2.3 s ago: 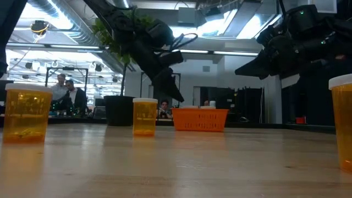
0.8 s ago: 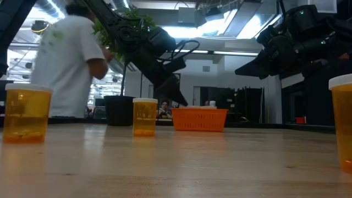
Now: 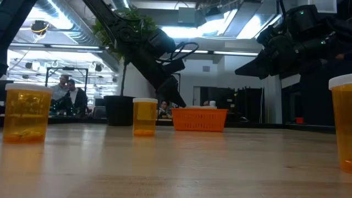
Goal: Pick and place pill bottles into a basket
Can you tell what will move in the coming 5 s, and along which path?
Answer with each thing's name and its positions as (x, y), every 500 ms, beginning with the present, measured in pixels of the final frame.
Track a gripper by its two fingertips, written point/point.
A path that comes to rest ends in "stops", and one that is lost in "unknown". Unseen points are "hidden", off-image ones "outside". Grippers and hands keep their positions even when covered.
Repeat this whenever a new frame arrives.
robot's left gripper: (185, 106)/(185, 106) (186, 104)/(186, 104) (172, 60)/(172, 60) (142, 65)/(141, 64) (137, 66)/(131, 64) (138, 67)/(131, 63) (136, 96)/(130, 96) (141, 109)/(135, 109) (149, 111)/(144, 111) (151, 109)/(146, 107) (151, 109)/(146, 107)

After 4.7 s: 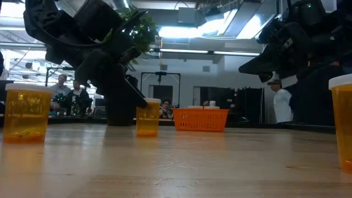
amber pill bottle with white cap: (148, 117) (148, 117) (151, 91) (159, 75) (173, 76) (180, 82) (182, 93) (184, 101) (181, 107) (182, 109) (185, 117)
robot's left gripper: (151, 109)/(146, 107) (151, 109)/(146, 107) (152, 100)/(147, 99) (155, 55)/(154, 52) (168, 59)/(169, 56) (179, 81)/(181, 81) (181, 87)/(182, 87) (183, 98)/(184, 98) (181, 100)/(183, 101) stops
robot's right gripper: (241, 69)/(241, 70) (241, 69)/(241, 70) (241, 69)/(241, 70) (241, 67)/(240, 68) (239, 62)/(238, 63) (239, 63)/(239, 64) stops

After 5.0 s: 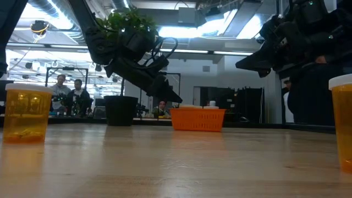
robot's left gripper: (179, 100)/(182, 102) (190, 84)/(191, 84) (191, 85)/(191, 85) (197, 101)/(197, 101) (192, 106)/(192, 106) (187, 108)/(187, 108) (184, 108)/(184, 108) (181, 109)/(181, 109) (182, 110)/(182, 110) (184, 100)/(184, 100) (174, 62)/(174, 62)

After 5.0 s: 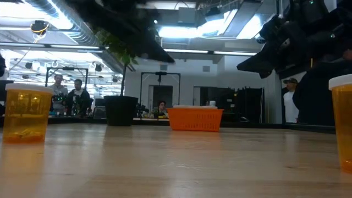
robot's left gripper: (174, 62)/(174, 62) (134, 50)/(134, 50) (130, 55)/(129, 54) stops
robot's right gripper: (239, 67)/(239, 67) (248, 47)/(248, 47) (300, 44)/(300, 44) outside outside outside outside outside outside outside outside

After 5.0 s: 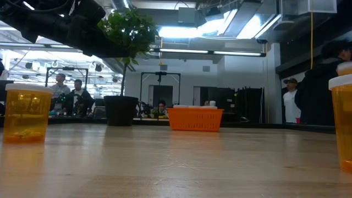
amber pill bottle with white cap: (350, 89) (317, 46) (241, 21) (207, 53) (201, 77) (203, 99) (207, 107) (208, 111) (210, 113) (210, 116) (212, 117)
robot's right gripper: outside (319, 41)/(316, 50) (242, 8)/(238, 21) (200, 53)/(200, 57) (199, 79)/(202, 81) (201, 97)/(204, 96) (203, 106)/(205, 105) (208, 109)/(210, 108) (212, 111)/(213, 111) (211, 111)/(212, 110) (214, 110)/(216, 109)

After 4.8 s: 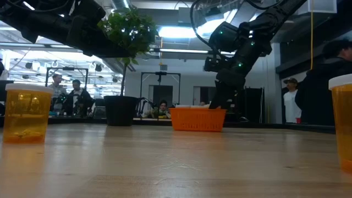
amber pill bottle with white cap: (26, 113) (26, 113) (26, 113) (26, 113) (26, 113) (26, 113) (26, 113) (26, 113) (28, 113) (30, 113) (34, 114)
robot's left gripper: (130, 55)/(129, 54) (130, 55)/(129, 54) (130, 55)/(129, 54) (130, 54)/(127, 53) (131, 55)/(127, 53) (124, 51)/(115, 43) (69, 40)/(38, 17) (41, 74)/outside (39, 98)/outside (55, 96)/(23, 97) (53, 101)/(21, 101)
robot's right gripper: (212, 111)/(213, 110) (216, 97)/(217, 97) (210, 67)/(210, 69) (215, 63)/(215, 63) (216, 62)/(216, 63) (216, 61)/(215, 61) (214, 57)/(214, 58) (206, 71)/(206, 72) (205, 56)/(205, 57) (206, 51)/(205, 52) (206, 51)/(206, 52)

